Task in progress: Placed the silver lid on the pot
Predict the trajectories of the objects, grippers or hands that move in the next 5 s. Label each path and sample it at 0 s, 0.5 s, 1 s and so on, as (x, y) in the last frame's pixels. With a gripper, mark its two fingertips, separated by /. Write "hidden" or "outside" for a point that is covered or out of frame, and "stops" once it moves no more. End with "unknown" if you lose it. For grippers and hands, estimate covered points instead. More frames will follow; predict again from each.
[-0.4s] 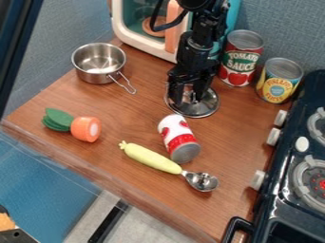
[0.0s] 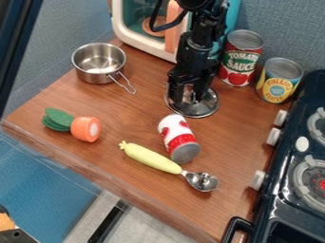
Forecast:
silver lid: (192, 100) (192, 102) (192, 103) (192, 103) (193, 102) (191, 99) (183, 82) (153, 56) (122, 53) (103, 56) (103, 57)
black robot gripper: (177, 105)/(199, 100) (178, 107)/(200, 102) (179, 109)/(201, 104) (181, 109)/(202, 105) (189, 106)/(201, 102) (191, 101)/(199, 99) (182, 84)/(190, 81) (152, 58)/(159, 55) (121, 55)/(128, 51) (103, 58)/(110, 55) (103, 62)/(110, 57)

